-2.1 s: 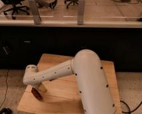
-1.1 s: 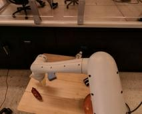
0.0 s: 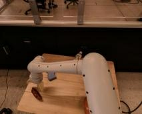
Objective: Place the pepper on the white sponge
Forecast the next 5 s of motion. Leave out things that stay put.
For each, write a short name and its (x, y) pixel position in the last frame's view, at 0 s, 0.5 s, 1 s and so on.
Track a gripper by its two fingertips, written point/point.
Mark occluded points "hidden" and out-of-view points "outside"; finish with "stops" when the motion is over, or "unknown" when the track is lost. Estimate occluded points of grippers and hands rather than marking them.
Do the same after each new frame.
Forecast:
dark red pepper: (37, 94) (36, 94) (36, 94) (36, 94) (36, 95) (35, 98) (35, 98) (36, 96) (37, 95) (37, 94) (38, 92)
robot's right gripper: (40, 93)/(27, 86) (40, 96)/(26, 90) (40, 97)/(25, 92) (40, 98)/(25, 94) (38, 98)/(29, 96) (34, 97)/(33, 96) (34, 97)/(33, 96) (33, 95)/(32, 95) (34, 93)/(32, 93) stops

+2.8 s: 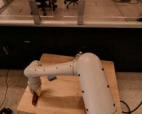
dark red pepper: (35, 98) (36, 97) (36, 95) (37, 94) (38, 93) (39, 91) (39, 90) (40, 89) (41, 87) (41, 86) (42, 86)
robot's right gripper: (34, 97)/(33, 96) (34, 96)/(32, 96) (33, 94)/(32, 93) (33, 93)/(32, 93) (32, 93)/(31, 93) (36, 89)/(34, 88) (38, 87)/(37, 86) (41, 84)/(40, 84) stops

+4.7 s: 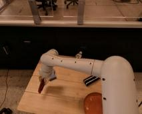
dark red pepper: (42, 86) (43, 85) (44, 85) (45, 85) (46, 85) (47, 85) (49, 85) (50, 85) (51, 85) (52, 84) (53, 84)
robot's right gripper: (42, 84)/(40, 83) (42, 84)/(41, 84) (43, 84)/(42, 84) (43, 85)/(42, 84) (44, 86)/(43, 85) (46, 87)/(44, 85) (48, 87)/(44, 84) (50, 87)/(46, 84) (51, 86)/(48, 84) (52, 85)/(49, 83) (54, 83)/(52, 82)

